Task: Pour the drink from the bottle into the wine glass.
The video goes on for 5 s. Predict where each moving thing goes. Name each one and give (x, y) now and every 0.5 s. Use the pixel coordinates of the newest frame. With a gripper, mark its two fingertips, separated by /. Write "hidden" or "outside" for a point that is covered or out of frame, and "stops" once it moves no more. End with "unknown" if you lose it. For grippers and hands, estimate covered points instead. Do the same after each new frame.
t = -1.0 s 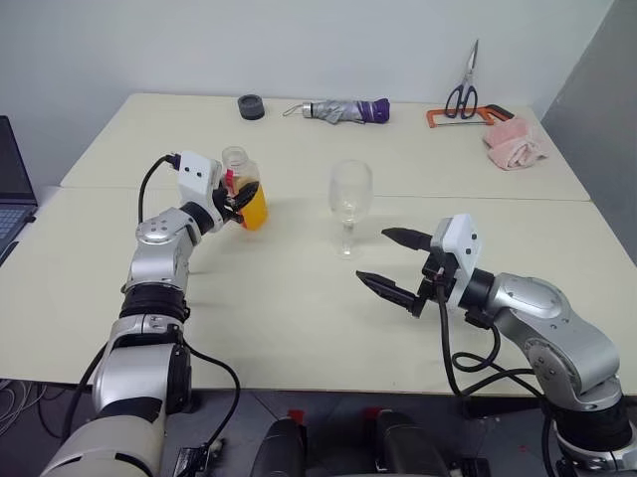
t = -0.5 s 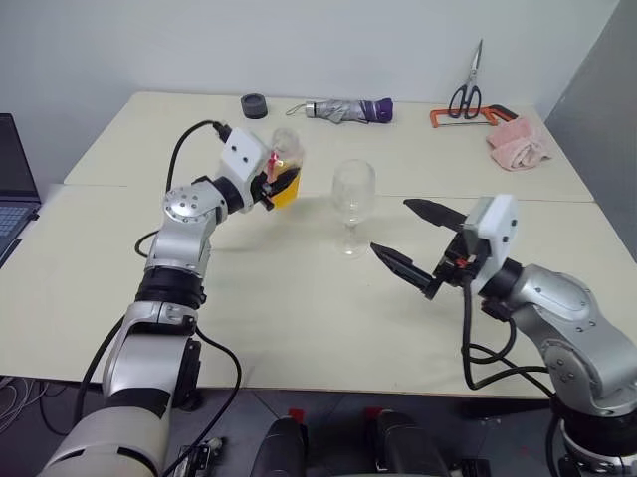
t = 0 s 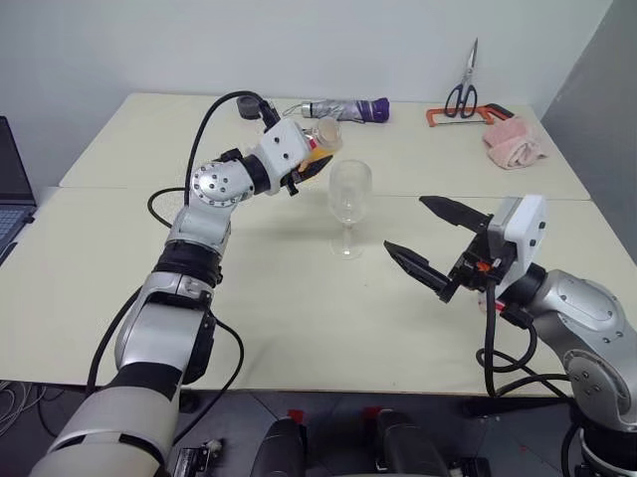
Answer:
clear bottle of orange drink: (316, 146) (323, 140) (326, 140) (327, 135) (325, 131) (322, 129) (318, 127) (315, 124) (313, 123) stops
left gripper: (307, 133)/(332, 156) (326, 122)/(335, 154) (335, 121)/(336, 153) (341, 118)/(336, 150) (340, 117)/(334, 148) (337, 116)/(329, 146) (334, 114)/(324, 144) (333, 112)/(322, 142) (330, 111)/(320, 141) (330, 106)/(320, 137) (331, 103)/(320, 134)
right gripper: (419, 198)/(383, 241) (426, 204)/(389, 245) (430, 204)/(393, 245) (431, 205)/(394, 249) (431, 208)/(394, 252) (430, 211)/(394, 255) (429, 214)/(394, 259) (430, 214)/(395, 258) (436, 211)/(401, 253) (438, 210)/(402, 248) (433, 210)/(397, 249)

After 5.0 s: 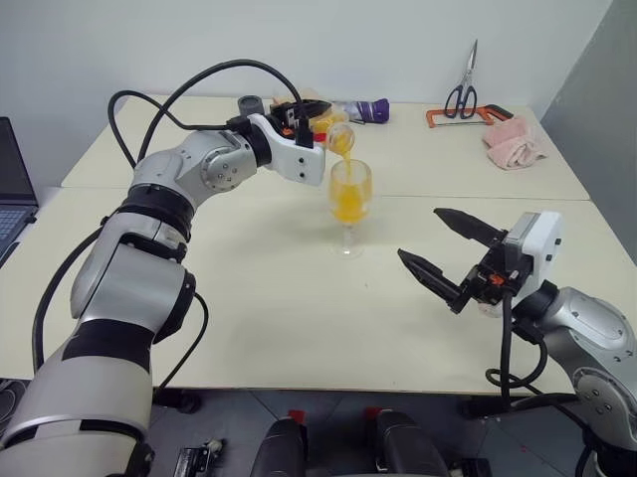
clear bottle of orange drink: (313, 118) (314, 116) (315, 115) (314, 114) (312, 112) (315, 111) (319, 111) (311, 121) (259, 171) (227, 198) (222, 203)
left gripper: (331, 103)/(320, 134) (333, 100)/(321, 131) (334, 99)/(322, 130) (333, 98)/(321, 128) (331, 96)/(318, 127) (334, 94)/(323, 125) (336, 92)/(328, 124) (312, 99)/(324, 130) (240, 159)/(275, 166) (204, 185)/(239, 187) (199, 192)/(234, 191)
right gripper: (433, 210)/(397, 249) (434, 210)/(397, 249) (432, 211)/(396, 250) (431, 213)/(395, 253) (429, 215)/(394, 254) (429, 216)/(394, 255) (428, 216)/(393, 255) (415, 209)/(381, 252) (373, 240)/(348, 285) (357, 236)/(334, 283) (350, 225)/(327, 272)

